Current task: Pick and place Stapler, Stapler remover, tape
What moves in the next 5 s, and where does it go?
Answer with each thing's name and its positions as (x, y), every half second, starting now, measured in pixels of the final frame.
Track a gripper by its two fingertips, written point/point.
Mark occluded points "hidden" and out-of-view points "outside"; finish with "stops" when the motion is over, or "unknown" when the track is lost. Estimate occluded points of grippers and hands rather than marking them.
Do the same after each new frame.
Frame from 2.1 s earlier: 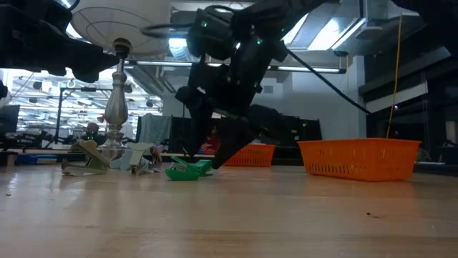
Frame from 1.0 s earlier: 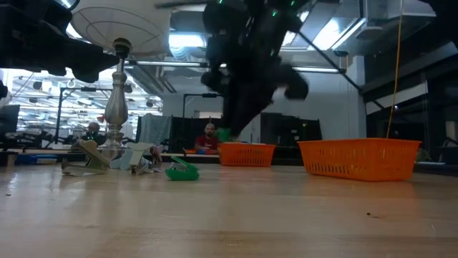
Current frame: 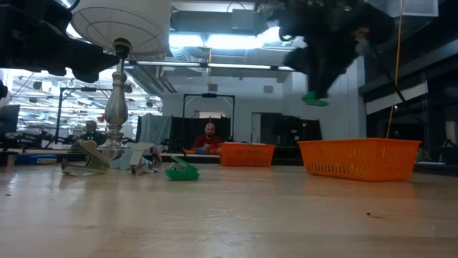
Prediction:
small green stapler: (182, 170) (182, 170) (182, 170) (182, 170) (182, 170) (182, 170) (182, 170) (182, 170) (182, 171) (189, 160) (238, 128)
robot's right gripper: (315, 87)/(310, 89) (365, 112)/(359, 113) (357, 136)/(357, 136) (360, 143)/(362, 143) (346, 131)/(349, 133) (294, 97)/(290, 100) (233, 111)/(223, 111) (185, 139)/(178, 135) (178, 157)/(173, 152) (179, 153)/(177, 152) (235, 117)/(231, 116)

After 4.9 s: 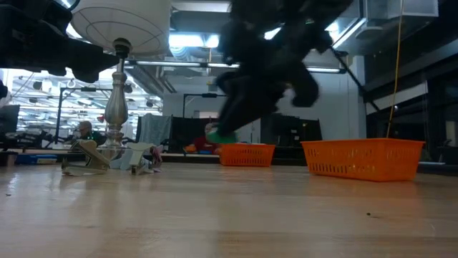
small green stapler: (221, 135) (306, 102) (367, 133) hidden hidden hidden hidden hidden hidden hidden hidden
robot's right gripper: (217, 122)/(214, 121) (300, 91)/(295, 92) (359, 123)/(354, 124) (368, 130)/(364, 131) (363, 133)/(354, 134) (348, 107)/(339, 110) (352, 76)/(343, 79) (358, 70)/(352, 76) (364, 50)/(357, 57) (364, 43)/(357, 51) (364, 43)/(357, 51)

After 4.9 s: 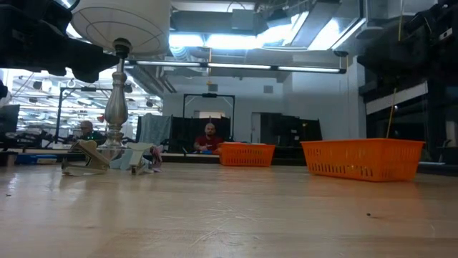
robot's left gripper: (118, 61)/(103, 54) (118, 61)/(103, 54) (118, 61)/(103, 54) (118, 61)/(103, 54) (118, 61)/(103, 54) (122, 50)/(109, 42) (122, 46)/(110, 26) (123, 47)/(115, 31) (122, 64)/(119, 57) (89, 82)/(92, 79) (31, 106)/(39, 111)
robot's right gripper: (364, 43)/(357, 51) (366, 26)/(359, 33) (365, 49)/(358, 55) (365, 56)/(358, 61) stops

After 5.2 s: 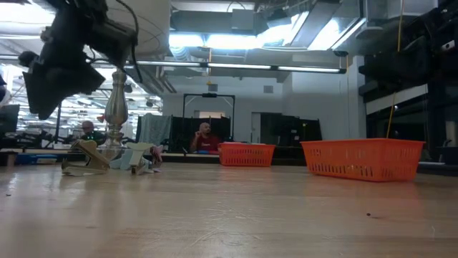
dark blue stapler: (36, 159) (36, 159) (36, 159) (36, 159) (36, 159) (36, 159) (44, 159) (53, 159) (102, 147) (168, 122) (226, 100)
robot's left gripper: (31, 110)/(38, 116) (26, 120)/(30, 128) (29, 138)/(31, 145) (21, 153)/(21, 161) (24, 154)/(24, 162) (32, 155)/(31, 163) (30, 161)/(31, 165) (33, 163)/(33, 165) (103, 152)/(103, 153) (164, 128)/(164, 129) (222, 99)/(223, 99)

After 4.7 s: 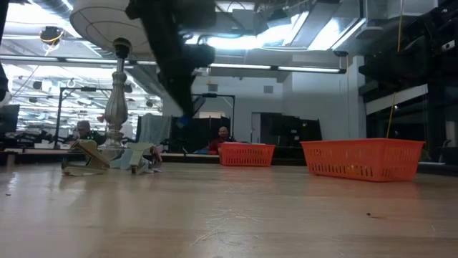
dark blue stapler: (191, 112) (250, 92) (302, 89) (336, 86) (365, 83) (352, 109) hidden hidden hidden hidden hidden
robot's left gripper: (188, 116)/(189, 116) (247, 96)/(249, 95) (306, 85)/(308, 85) (329, 101)/(332, 102) (365, 78)/(369, 78) (350, 109)/(354, 110) (339, 112)/(352, 112) (323, 58)/(335, 56) outside outside outside

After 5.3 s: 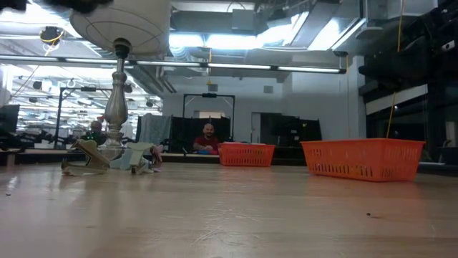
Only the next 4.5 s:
bright blue stapler: hidden hidden hidden (11, 184) (145, 176) (282, 158) (354, 102) (353, 84) hidden hidden
robot's left gripper: outside outside outside outside (162, 179)/(149, 180) (263, 167)/(258, 170) (337, 120)/(338, 123) (342, 101)/(345, 104) (345, 91)/(349, 95) (311, 76)/(313, 78)

